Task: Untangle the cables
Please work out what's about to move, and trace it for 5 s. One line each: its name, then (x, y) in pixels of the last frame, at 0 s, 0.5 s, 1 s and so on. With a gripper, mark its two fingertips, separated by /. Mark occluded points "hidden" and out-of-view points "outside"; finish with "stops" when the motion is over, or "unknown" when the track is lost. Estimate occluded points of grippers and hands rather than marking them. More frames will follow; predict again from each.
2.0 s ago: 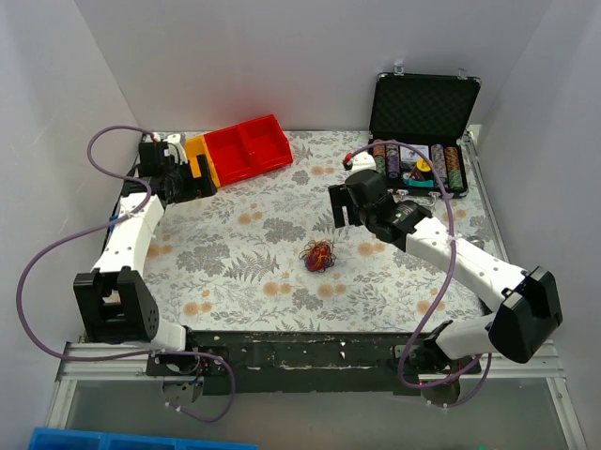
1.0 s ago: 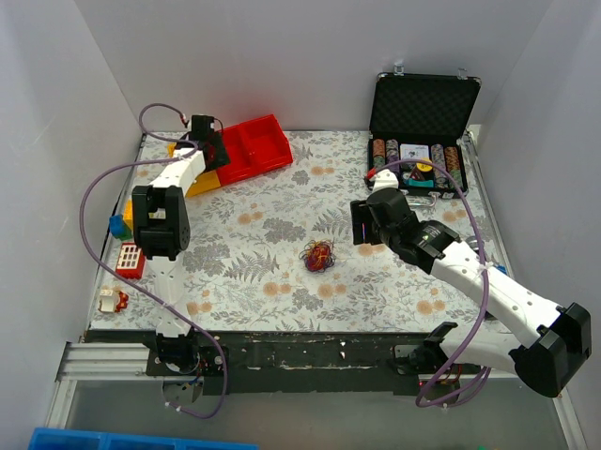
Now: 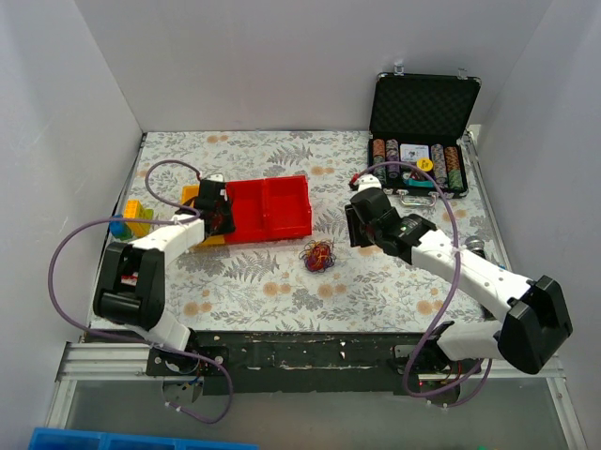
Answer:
red and yellow bin tray: (247, 211) (259, 217) (261, 211) (265, 216) (270, 227) (272, 227) (276, 229) (283, 234) stops
tangle of red and yellow cables: (318, 256) (320, 259) (318, 265) (300, 306) stops
thin purple cable: (318, 256) (320, 259) (318, 265) (300, 306) stops
thin purple cable: (318, 256) (320, 259) (318, 265) (300, 306) stops
thin yellow cable: (318, 254) (320, 257) (318, 264) (300, 305) stops
robot's left gripper: (223, 228)/(231, 227) (233, 232)/(240, 231) (237, 229)/(244, 227) (241, 235)/(249, 234) (246, 245)/(267, 244) (217, 205)/(251, 205) (186, 224)/(216, 223) (199, 229)/(226, 229) (236, 214)/(259, 230) (277, 269)/(290, 291) (283, 286)/(294, 299)
robot's right gripper: (351, 234)/(363, 231) (326, 238)/(349, 233) (315, 249)/(337, 244) (289, 293)/(303, 286) (302, 246)/(329, 239) (324, 218)/(348, 213) (339, 232)/(343, 232) (340, 245)/(357, 243) (306, 251)/(325, 245) (314, 301)/(328, 295) (315, 303)/(327, 299)

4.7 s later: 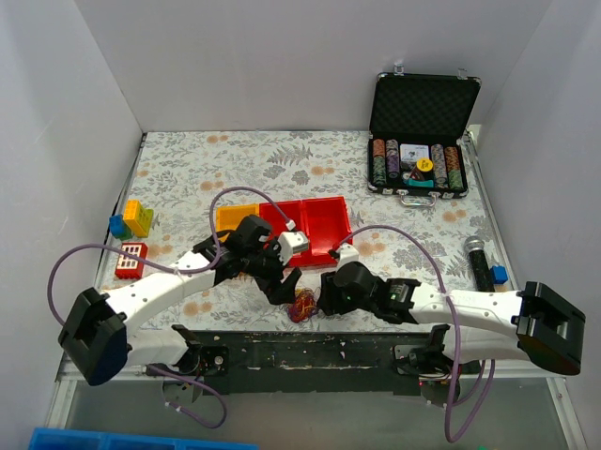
tangle of red and yellow cables: (301, 305) (301, 305) (301, 305) (301, 305) (301, 305) (301, 305) (304, 304) (320, 302) (333, 300) (336, 298) (330, 297)
thin purple cable: (301, 305) (301, 305) (301, 305) (301, 305) (301, 305) (301, 305) (304, 304) (319, 302) (333, 300) (335, 298) (329, 297)
thin purple cable: (301, 305) (301, 305) (301, 305) (301, 305) (301, 305) (301, 305) (304, 304) (321, 303) (335, 301) (337, 300) (332, 299)
thin yellow cable: (300, 304) (300, 304) (300, 304) (300, 304) (300, 304) (300, 304) (303, 303) (318, 300) (331, 298) (335, 297) (329, 296)
robot's left gripper: (283, 279)/(295, 300) (285, 290)/(292, 297) (293, 288)/(294, 289) (289, 281)/(296, 290) (289, 287)/(298, 296) (295, 291)/(297, 293) (292, 291)/(293, 292) (279, 282)/(280, 283) (243, 263)/(244, 264) (255, 255)/(271, 277) (298, 279)/(311, 300)
robot's right gripper: (317, 303)/(331, 299) (314, 302)/(325, 299) (316, 302)/(321, 300) (325, 308)/(325, 308) (324, 308)/(333, 305) (314, 309)/(324, 304) (319, 303)/(319, 303) (345, 305)/(345, 305) (375, 300)/(375, 300) (363, 297)/(363, 297) (351, 296)/(351, 296)

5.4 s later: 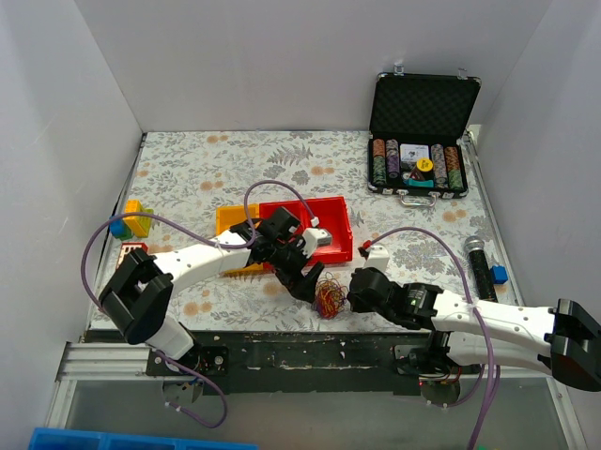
tangle of red and yellow cables: (330, 297) (330, 299) (323, 298) (312, 294) (309, 294) (309, 292) (318, 292) (320, 289) (310, 275) (305, 287) (304, 288)
thin purple cable: (329, 297) (328, 298) (318, 293) (306, 291) (304, 290) (301, 286) (304, 265) (288, 221) (238, 161) (149, 129) (188, 143)
thin purple cable: (332, 299) (332, 300) (325, 299) (313, 296) (310, 296) (310, 295) (321, 296) (328, 296) (325, 294) (323, 307) (323, 304)
thin yellow cable: (329, 296) (329, 297) (322, 296) (311, 292) (308, 292) (307, 290) (312, 289) (312, 285) (302, 268) (300, 279) (299, 282)
robot's left gripper: (301, 285)/(314, 301) (311, 289)/(311, 290) (299, 283)/(300, 284) (276, 282)/(277, 283) (276, 282)/(277, 283) (276, 284)/(276, 285) (281, 239)/(282, 240) (248, 151)/(250, 153) (194, 66)/(197, 67) (61, 2)/(64, 2) (211, 112)/(214, 113)
robot's right gripper: (349, 295)/(349, 295) (348, 295)/(348, 295) (344, 297)/(356, 295) (334, 299)/(346, 297) (315, 305)/(325, 300) (317, 300)/(318, 299) (333, 306)/(334, 305) (344, 314)/(345, 314) (345, 316)/(347, 315) (352, 316)/(353, 316) (348, 301)/(349, 301)

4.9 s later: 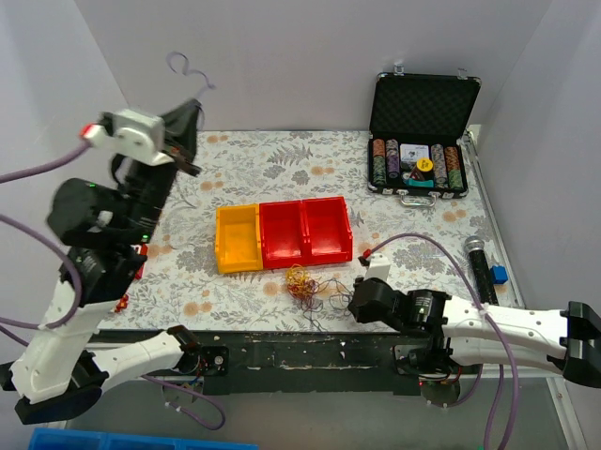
tangle of red and yellow cables: (305, 287) (300, 296) (296, 304) stops
thin purple cable: (187, 141) (197, 158) (214, 176) (223, 178) (211, 173) (228, 199) (242, 228) (243, 236) stops
thin yellow cable: (300, 280) (292, 293) (286, 304) stops
robot's left gripper: (198, 98)/(201, 99) (230, 146)/(232, 147) (220, 149)/(222, 150) (218, 152)/(220, 153) (202, 125)/(204, 125) (217, 160)/(219, 161) (244, 204)/(245, 205) (241, 222)/(242, 223) (238, 236)/(239, 237) (237, 235)/(239, 236) (230, 210)/(260, 227)
robot's right gripper: (350, 306)/(351, 306) (346, 295)/(346, 295) (346, 300)/(347, 299) stops

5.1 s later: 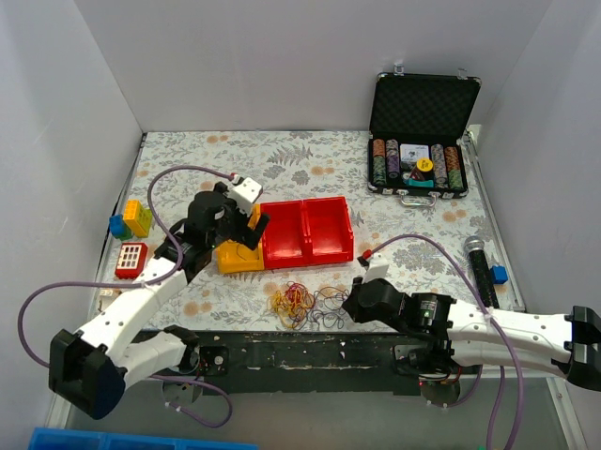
tangle of red and yellow cables: (296, 304) (296, 304) (295, 305) (293, 306) (292, 306) (293, 303) (294, 297) (295, 296) (304, 298) (310, 303) (315, 305)
thin purple cable: (325, 309) (323, 309) (320, 308) (320, 308) (318, 303) (313, 290) (307, 277) (309, 248) (305, 193) (274, 130) (253, 165)
thin yellow cable: (286, 304) (286, 304) (286, 306) (285, 307) (285, 307) (287, 303) (289, 298) (293, 297) (303, 301) (311, 306) (315, 308)
robot's left gripper: (236, 207)/(265, 227) (290, 260)/(301, 290) (292, 282)/(299, 308) (300, 281)/(302, 298) (304, 292)/(304, 293) (300, 280)/(300, 282) (303, 267)/(303, 268) (303, 241)/(304, 243) (294, 188)/(296, 189) (258, 105)/(261, 107) (258, 197)/(259, 199)
robot's right gripper: (344, 304)/(345, 304) (335, 300)/(336, 300) (327, 296)/(328, 296) (325, 297)/(326, 296) (323, 297)/(328, 296) (325, 301)/(347, 295) (303, 302)/(324, 291) (297, 309)/(310, 302) (312, 316)/(312, 316) (320, 318)/(320, 318) (329, 318)/(329, 318)

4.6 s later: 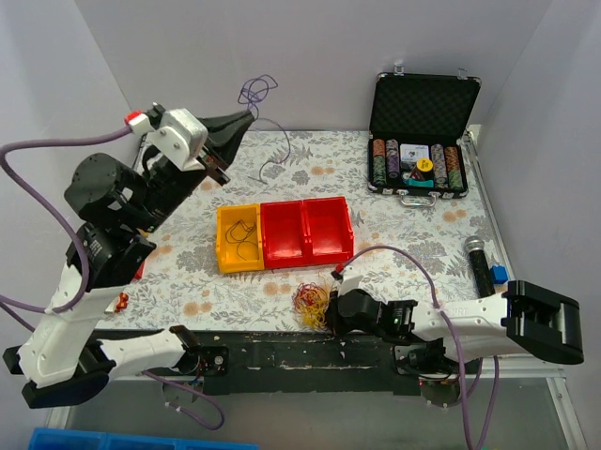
tangle of red and yellow cables: (312, 304) (316, 305) (318, 306) (318, 306) (318, 306) (317, 306) (315, 306) (315, 306) (316, 302) (324, 299) (329, 298)
thin purple cable: (264, 112) (249, 184) (242, 231) stops
thin yellow cable: (313, 307) (316, 309) (318, 309) (318, 309) (318, 309) (316, 309) (313, 309) (313, 309) (313, 303) (313, 276) (306, 230)
robot's left gripper: (254, 112)/(256, 114) (251, 205)/(252, 206) (234, 214)/(235, 215) (238, 226)/(240, 227) (234, 208)/(261, 228) (288, 274)/(294, 305) (295, 285)/(297, 313) (302, 295)/(302, 302) (299, 296)/(299, 297) (300, 251)/(300, 253) (295, 162)/(296, 164)

